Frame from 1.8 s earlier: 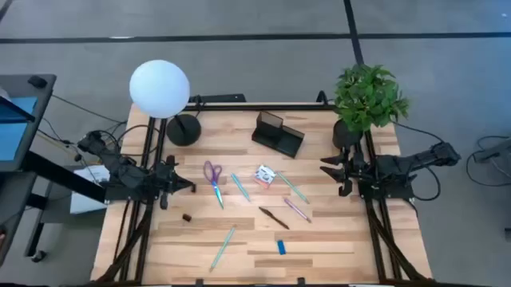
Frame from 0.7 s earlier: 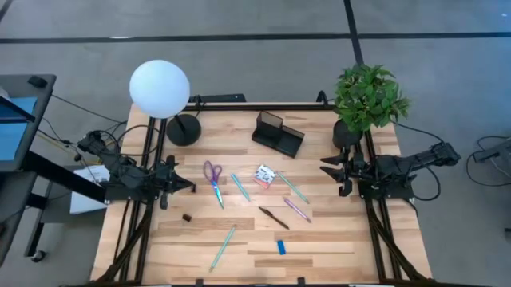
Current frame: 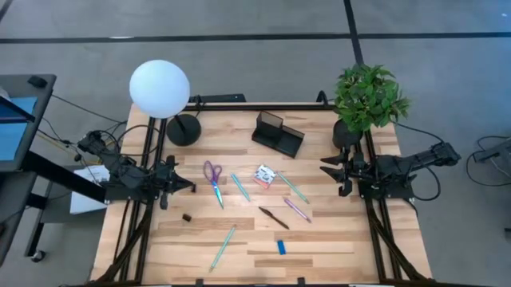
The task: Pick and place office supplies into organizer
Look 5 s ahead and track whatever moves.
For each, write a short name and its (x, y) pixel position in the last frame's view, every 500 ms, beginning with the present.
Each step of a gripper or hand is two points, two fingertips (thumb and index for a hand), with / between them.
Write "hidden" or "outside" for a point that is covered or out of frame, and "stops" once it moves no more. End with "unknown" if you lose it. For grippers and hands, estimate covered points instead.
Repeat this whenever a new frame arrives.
robot's left gripper: (193, 184)/(193, 184) (193, 184)/(193, 184) (193, 186)/(193, 186) (192, 189)/(192, 189) (193, 182)/(193, 182) (193, 174)/(193, 174) stops
robot's right gripper: (320, 167)/(320, 160) (320, 167)/(320, 160) (320, 167)/(320, 160) (320, 167)/(320, 160) (320, 165)/(321, 158) (316, 160)/(318, 154) (297, 162)/(300, 156) (295, 181)/(298, 177) (293, 184)/(296, 181) (292, 187)/(294, 184) (286, 186)/(289, 182)

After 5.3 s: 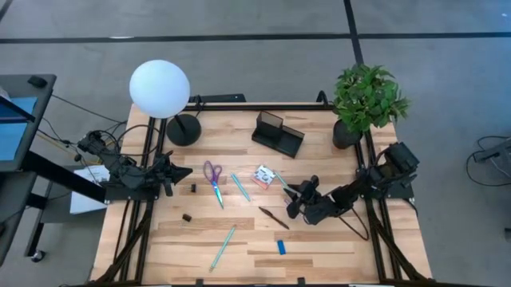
mint green pencil: (289, 186) (289, 186) (292, 189) (295, 192) (293, 194) (290, 198) (288, 199) (288, 199) (288, 192) (284, 191) (279, 191)
lilac pen: (297, 210) (297, 210) (297, 210) (297, 210) (295, 212) (290, 215) stops
robot's right gripper: (284, 188)/(287, 185) (286, 188)/(289, 184) (291, 193)/(294, 190) (299, 204)/(301, 199) (301, 205)/(303, 201) (302, 205)/(305, 201) (303, 203)/(306, 199) (303, 205)/(306, 200) (301, 202)/(303, 200) (297, 201)/(298, 201) (292, 201)/(293, 201)

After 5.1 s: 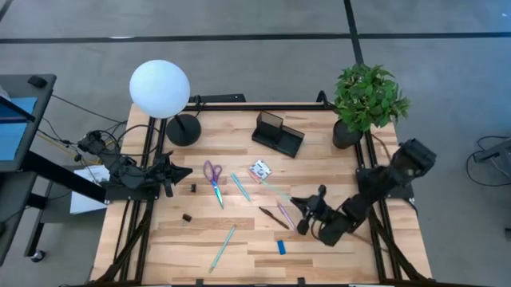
mint green pencil: (278, 191) (271, 150) (275, 131) hidden hidden hidden hidden hidden hidden (272, 127) (272, 127)
potted green plant: (368, 104) (368, 104) (367, 104) (363, 106) (359, 106) (358, 106) (357, 106) (355, 106) (357, 107) (363, 108) (364, 109)
robot's left gripper: (193, 171)/(193, 171) (193, 171)/(193, 171) (193, 171)/(193, 171) (194, 172)/(194, 172) (195, 175)/(195, 175) (195, 175)/(195, 175) (195, 175)/(195, 175) (195, 175)/(195, 175) (196, 176)/(196, 176) (199, 175)/(199, 175) (213, 186)/(213, 186)
robot's right gripper: (290, 198)/(291, 197) (285, 157)/(285, 156) (286, 134)/(287, 133) (275, 128)/(276, 127) (279, 124)/(279, 124) (277, 128)/(277, 128) (275, 126)/(277, 123) (270, 132)/(272, 129) (262, 146)/(263, 144) (307, 147)/(307, 145) (305, 182)/(305, 180)

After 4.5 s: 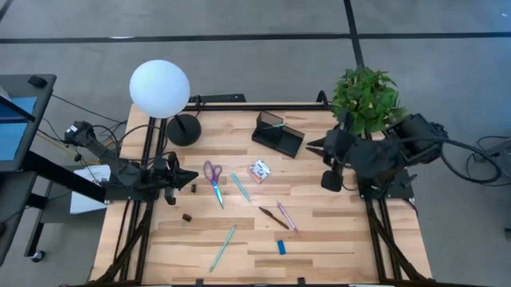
robot's left gripper: (199, 175)/(199, 175) (213, 186)/(213, 186) (223, 194)/(223, 194) (225, 191)/(226, 195) (227, 179)/(229, 184) (233, 178)/(234, 183) (233, 178)/(234, 183) (234, 185)/(235, 190) (234, 188)/(235, 193) (235, 184)/(235, 190) (242, 186)/(241, 191)
robot's right gripper: (307, 147)/(307, 145) (305, 182)/(305, 180) (316, 209)/(317, 207) (319, 231)/(320, 228) (323, 205)/(324, 203) (299, 213)/(299, 211) (286, 211)/(286, 209) (280, 217)/(279, 216) (277, 218)/(277, 217) (274, 217)/(274, 213) (270, 203)/(270, 198)

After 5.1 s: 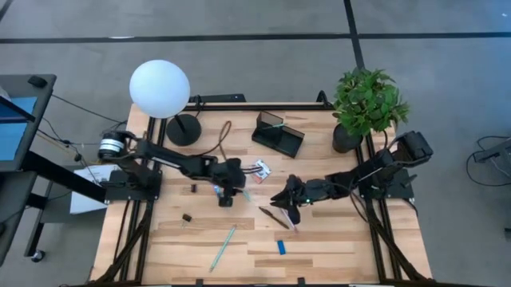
light blue pen: (241, 187) (241, 187) (241, 187) (241, 187) (241, 189) (246, 195) stops
human hand: outside outside outside outside outside outside outside (434, 189)/(431, 195) outside (302, 50)/(305, 56) (229, 33)/(232, 38)
robot's left gripper: (244, 187)/(243, 192) (243, 189)/(242, 194) (241, 187)/(240, 192) (242, 184)/(240, 189) (242, 186)/(241, 191) (250, 194)/(250, 197) (253, 193)/(253, 196) (252, 193)/(253, 196) (252, 195)/(252, 195) (257, 191)/(257, 191) (259, 190)/(259, 191)
robot's right gripper: (270, 204)/(270, 200) (273, 210)/(273, 206) (274, 210)/(274, 206) (274, 210)/(274, 205) (274, 210)/(274, 205) (274, 210)/(274, 205) (275, 210)/(275, 206) (276, 210)/(276, 206) (276, 210)/(276, 206) (275, 204)/(276, 200) (282, 210)/(284, 206)

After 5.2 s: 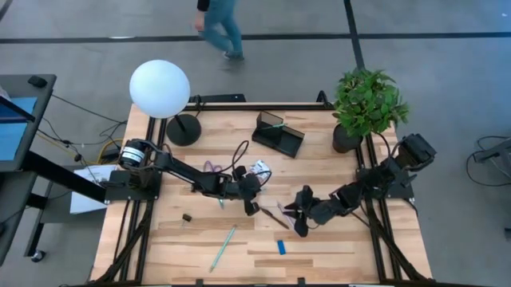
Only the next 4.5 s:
light blue pen: (248, 194) (248, 194) (248, 194) (248, 194) (248, 194) (248, 194) (252, 196) (256, 201) stops
purple-handled scissors: (215, 183) (215, 183) (215, 183) (215, 183) (215, 183) (215, 183) (228, 183) (235, 187) stops
robot's left gripper: (260, 190)/(260, 190) (236, 189)/(236, 189) (233, 196)/(233, 196) (236, 192)/(239, 199) (239, 193)/(242, 200) (238, 195)/(242, 201) (246, 201)/(250, 207) (251, 207)/(255, 213) stops

